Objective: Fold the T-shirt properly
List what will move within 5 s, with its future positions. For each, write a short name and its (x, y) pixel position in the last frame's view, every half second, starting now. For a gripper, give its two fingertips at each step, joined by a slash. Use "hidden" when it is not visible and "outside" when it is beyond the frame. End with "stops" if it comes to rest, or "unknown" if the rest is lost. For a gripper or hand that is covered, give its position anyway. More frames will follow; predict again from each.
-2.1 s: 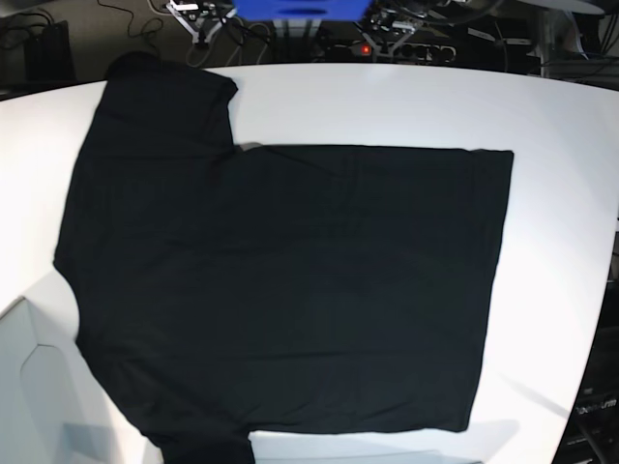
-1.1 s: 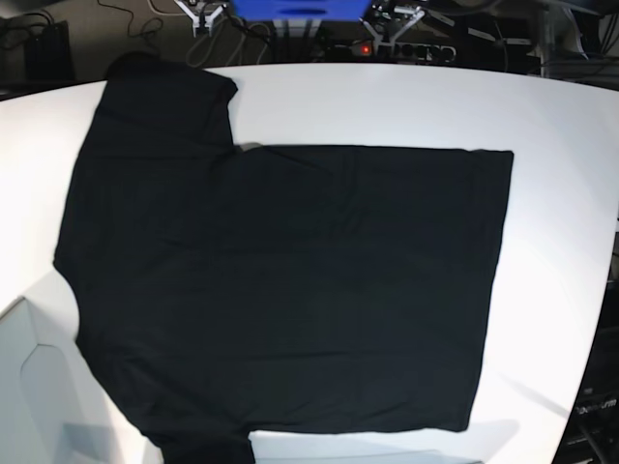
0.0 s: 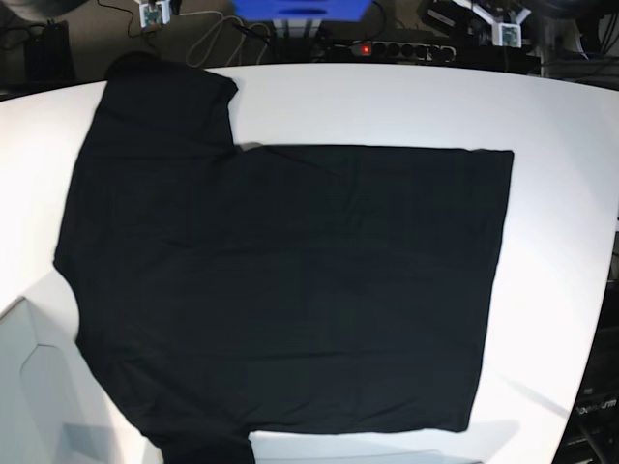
robot's left gripper: (477, 37)/(477, 37) (562, 113)/(534, 118) (549, 162)/(522, 172) (521, 155)/(494, 165) (493, 161)/(479, 163) (485, 161)/(484, 161) (485, 161)/(484, 161) (486, 160)/(484, 160) (487, 159)/(486, 160) (511, 161)/(510, 162) (511, 161)/(509, 161)
robot's right gripper: (175, 12)/(174, 13) (174, 61)/(152, 64) (174, 86)/(150, 89) (174, 89)/(150, 91) (160, 99)/(136, 102) (110, 143)/(79, 142) (100, 139)/(71, 138) (105, 143)/(81, 142) (86, 131)/(85, 131) (99, 126)/(97, 126) (128, 113)/(100, 118)

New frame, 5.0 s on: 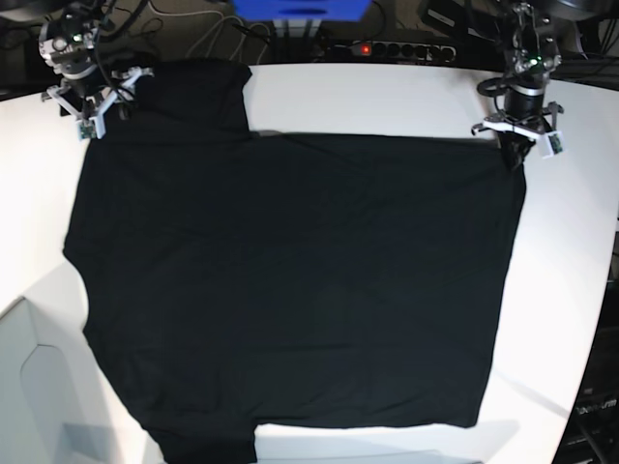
black T-shirt: (279, 263) (279, 263) (279, 263) (281, 281) (283, 298) (284, 315) (283, 328) (285, 331) stops
robot's left gripper: (511, 161)/(509, 161) (510, 161)/(509, 162) (510, 161)/(508, 161) (509, 165)/(508, 165) (524, 199)/(523, 199) (524, 265)/(523, 266) (524, 289)/(523, 290) (517, 289)/(516, 290) (508, 290)/(507, 291) (520, 285)/(519, 285) (526, 281)/(525, 282)
robot's right gripper: (128, 113)/(100, 118) (129, 112)/(102, 117) (124, 119)/(118, 120) (106, 132)/(104, 133) (99, 189)/(97, 189) (105, 262)/(103, 262) (114, 319)/(112, 319) (141, 332)/(139, 333) (152, 338)/(150, 338) (140, 340)/(139, 341) (136, 340)/(134, 341)

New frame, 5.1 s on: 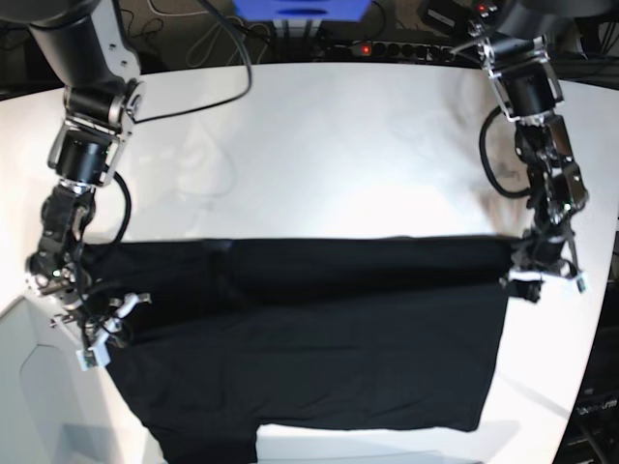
robot's left gripper: (528, 294)/(527, 295) (524, 298)/(524, 298) (519, 307)/(496, 321) (533, 266)/(507, 285) (526, 255)/(500, 273) (515, 259)/(510, 262) (513, 257)/(511, 258) (513, 257)/(512, 258) (520, 252)/(519, 253) stops
robot's right gripper: (129, 340)/(127, 341) (128, 340)/(126, 340) (134, 334)/(118, 338) (132, 308)/(107, 314) (102, 286)/(77, 290) (103, 274)/(79, 277) (87, 268)/(85, 268) (79, 256)/(77, 256) (71, 256)/(64, 256) (104, 257)/(81, 259) (98, 244)/(77, 245)

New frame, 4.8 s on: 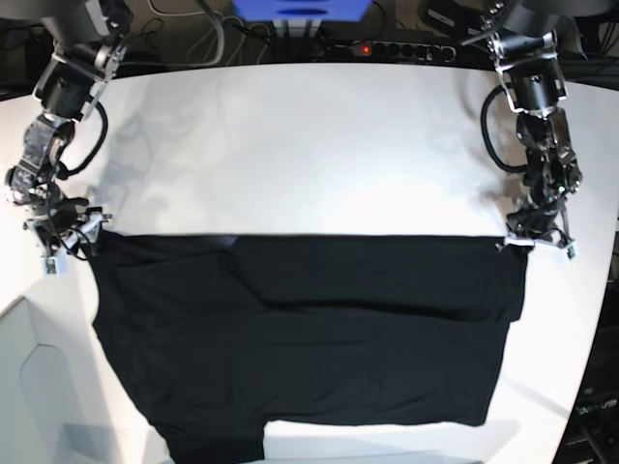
black T-shirt: (292, 333) (288, 328) (287, 286) (287, 265) (287, 277) (284, 262) (280, 233) (281, 211) stops
robot's left gripper: (520, 252)/(519, 253) (520, 246)/(519, 247) (537, 219)/(536, 220) (552, 175)/(550, 176) (563, 220)/(561, 221) (551, 191)/(549, 191) (530, 145)/(528, 146) (526, 112)/(524, 113) (523, 101)/(521, 102) (528, 99)/(511, 104) (580, 127)/(558, 138)
robot's right gripper: (101, 247)/(79, 248) (90, 242)/(87, 243) (69, 231)/(65, 232) (54, 198)/(50, 199) (44, 263)/(40, 264) (47, 209)/(42, 210) (54, 161)/(50, 162) (56, 138)/(52, 140) (56, 136)/(53, 138) (66, 134)/(42, 144) (48, 163)/(24, 170)

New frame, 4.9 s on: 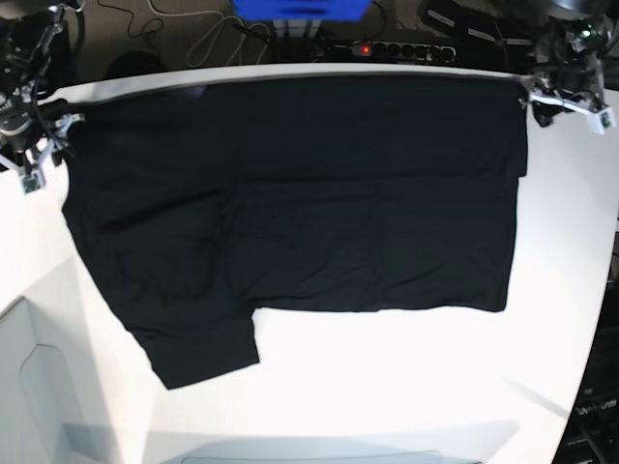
black T-shirt: (281, 206) (281, 206) (281, 206) (281, 206) (281, 206) (281, 206) (282, 205) (282, 202) (285, 188) (287, 167) (287, 155)
robot's left gripper: (565, 114)/(543, 124) (599, 142)/(579, 156) (616, 219)/(596, 236) (551, 282)/(517, 300) (521, 292)/(488, 308) (504, 305)/(469, 316) (490, 307)/(489, 308) (494, 304)/(493, 305) (512, 291)/(510, 292) (523, 239)/(521, 239) (530, 193)/(528, 194)
robot's right gripper: (57, 160)/(32, 168) (41, 203)/(16, 208) (84, 275)/(59, 281) (136, 321)/(114, 323) (130, 315)/(109, 312) (139, 312)/(121, 310) (134, 310)/(132, 310) (123, 317)/(120, 317) (88, 299)/(85, 300) (92, 252)/(89, 253) (89, 220)/(86, 221)

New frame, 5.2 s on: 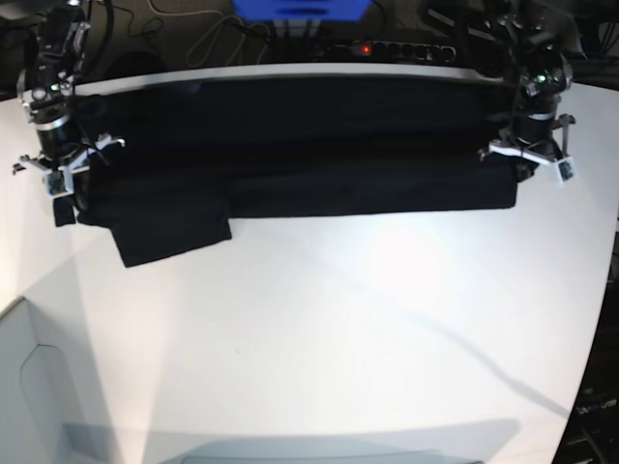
black T-shirt: (287, 152) (287, 149) (287, 146) (287, 145) (287, 145) (287, 145) (288, 145) (289, 142) stops
robot's left gripper: (524, 178)/(523, 179) (520, 164)/(519, 165) (518, 159)/(517, 159) (516, 155)/(514, 155) (516, 155)/(514, 156) (516, 155)/(514, 156) (516, 156)/(514, 156) (516, 157)/(515, 157) (520, 170)/(518, 170) (510, 159)/(508, 159) (510, 155)/(508, 156)
robot's right gripper: (86, 207)/(83, 208) (89, 184)/(86, 185) (90, 169)/(87, 170) (92, 183)/(66, 189) (106, 236)/(81, 241) (140, 226)/(117, 234) (117, 244)/(115, 245) (100, 185)/(98, 186) (87, 123)/(85, 123) (66, 106)/(65, 106) (75, 126)/(74, 127)

